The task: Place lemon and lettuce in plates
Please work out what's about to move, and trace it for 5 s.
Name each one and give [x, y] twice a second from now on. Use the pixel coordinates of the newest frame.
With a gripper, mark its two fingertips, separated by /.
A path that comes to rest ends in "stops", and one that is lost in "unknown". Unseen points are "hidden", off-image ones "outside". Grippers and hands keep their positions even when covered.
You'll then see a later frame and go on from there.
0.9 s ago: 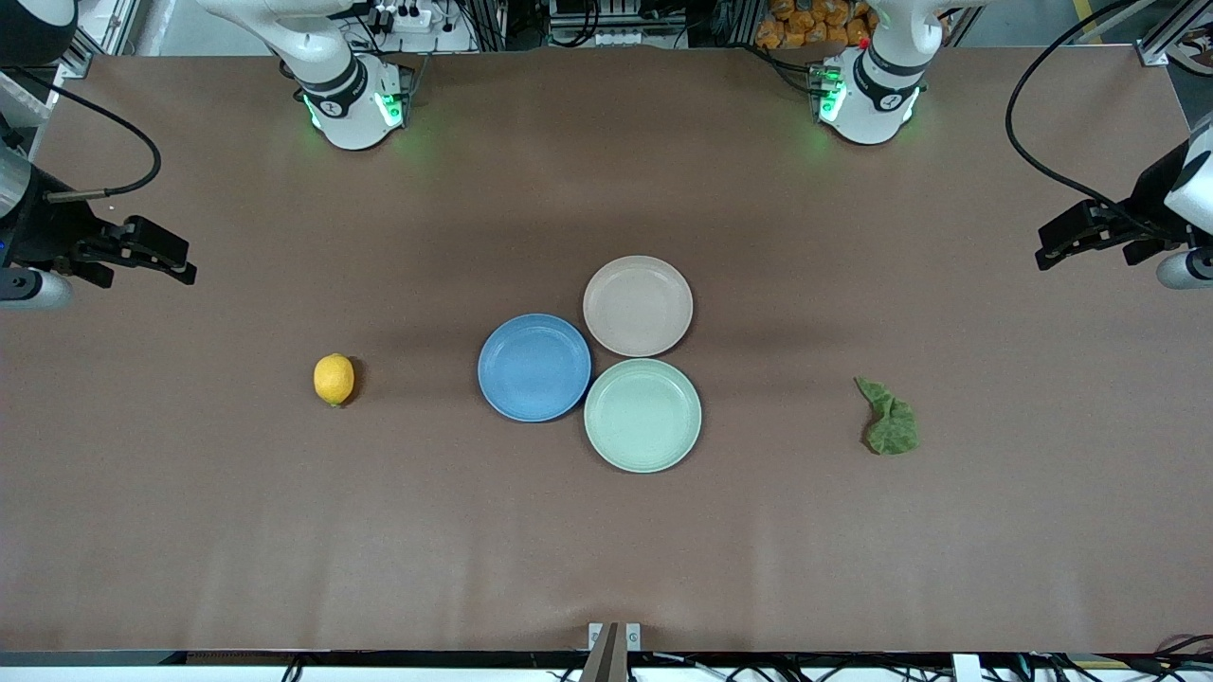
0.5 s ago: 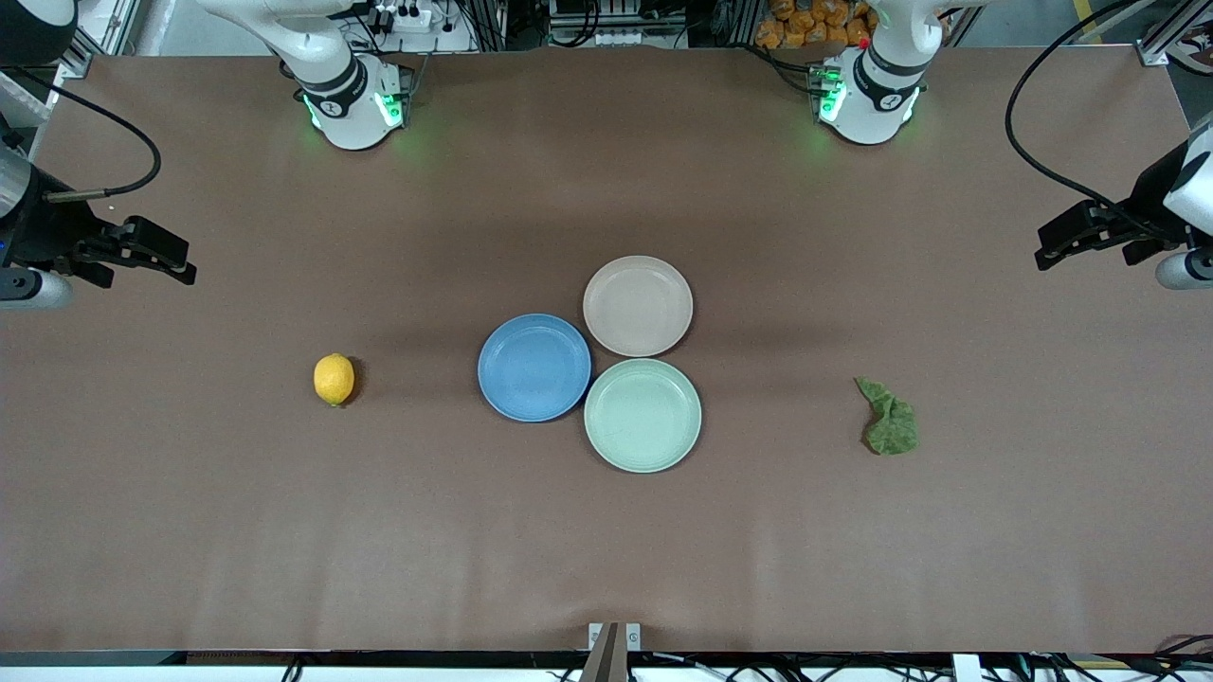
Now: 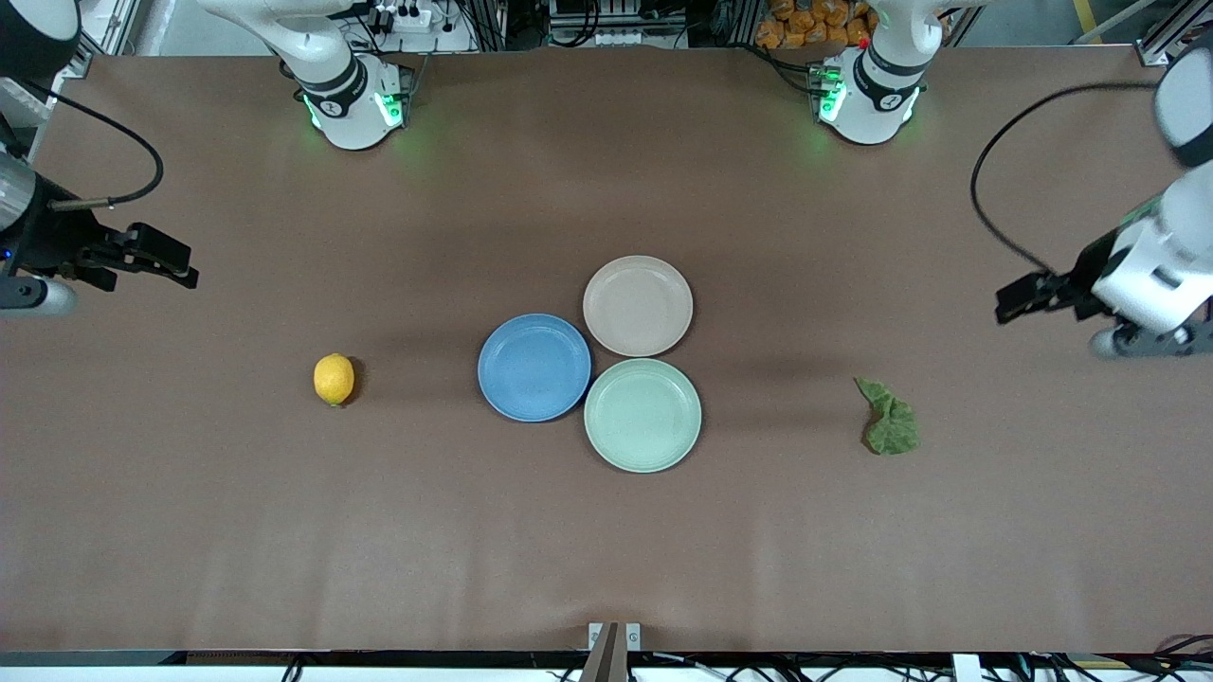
yellow lemon: [334, 379] [334, 379] [334, 379] [334, 379] [336, 380] [361, 384] [437, 381] [511, 367] [531, 370] stops
green lettuce leaf: [889, 421] [889, 421] [889, 421] [889, 421] [889, 421] [887, 423] [885, 428] [885, 431] [858, 408] [766, 363] [669, 325]
robot's left gripper: [1003, 318]/[1075, 313] [934, 393]/[996, 393] [899, 421]/[955, 423] [890, 422]/[944, 424] [886, 423]/[930, 425] [880, 425]/[923, 427] [873, 430]/[903, 431] [886, 433]/[888, 434] [856, 410]/[859, 410] [757, 361]/[759, 360] [665, 323]/[667, 322]
robot's right gripper: [118, 284]/[193, 281] [155, 347]/[219, 350] [256, 376]/[309, 377] [291, 385]/[340, 386] [308, 383]/[350, 383] [335, 386]/[367, 384] [421, 386]/[454, 389] [508, 359]/[541, 363] [507, 365]/[545, 370] [477, 376]/[528, 385] [339, 359]/[394, 374]

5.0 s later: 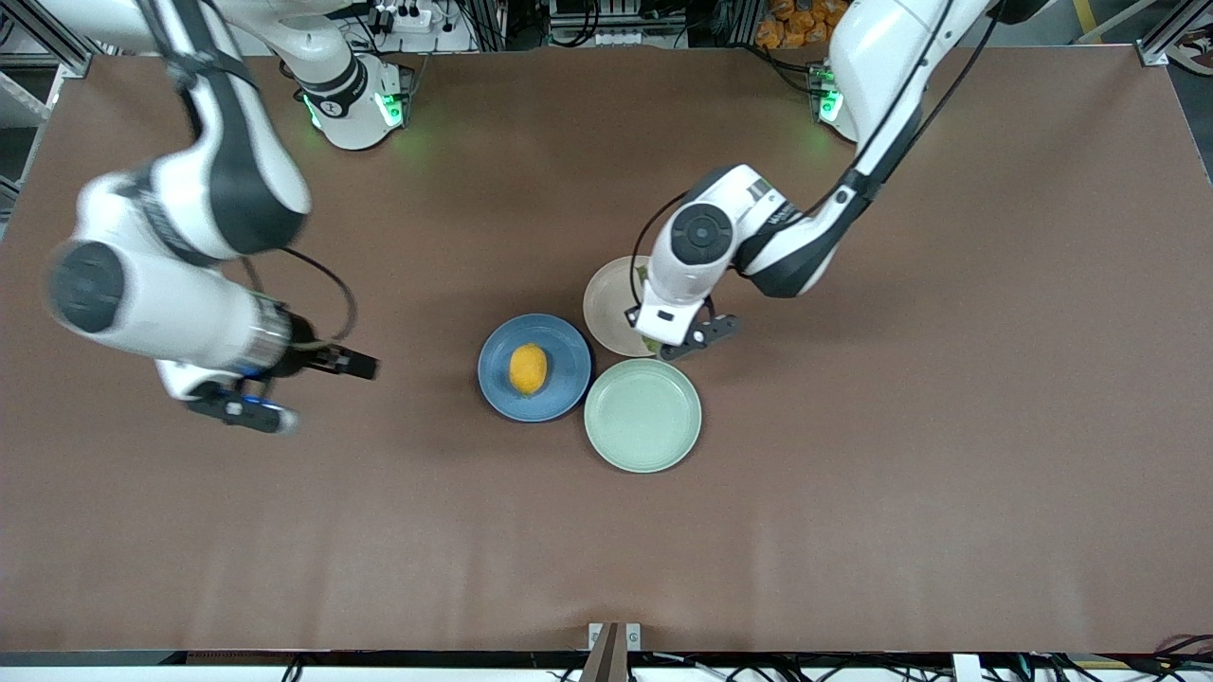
robot's left gripper: [657, 319]/[659, 318] [635, 322]/[656, 312] [669, 369]/[716, 347] [780, 377]/[838, 360] [907, 346]/[977, 338] [976, 291]/[1052, 283] [996, 270]/[1072, 261] [1011, 272]/[1086, 260] [1020, 268]/[1097, 259] [1015, 263]/[1092, 255] [1009, 260]/[1086, 254]
robot's right gripper: [319, 357]/[376, 371] [130, 318]/[192, 334] [64, 266]/[141, 274] [54, 262]/[133, 269] [40, 267]/[125, 275] [49, 257]/[133, 264] [59, 252]/[143, 258] stops

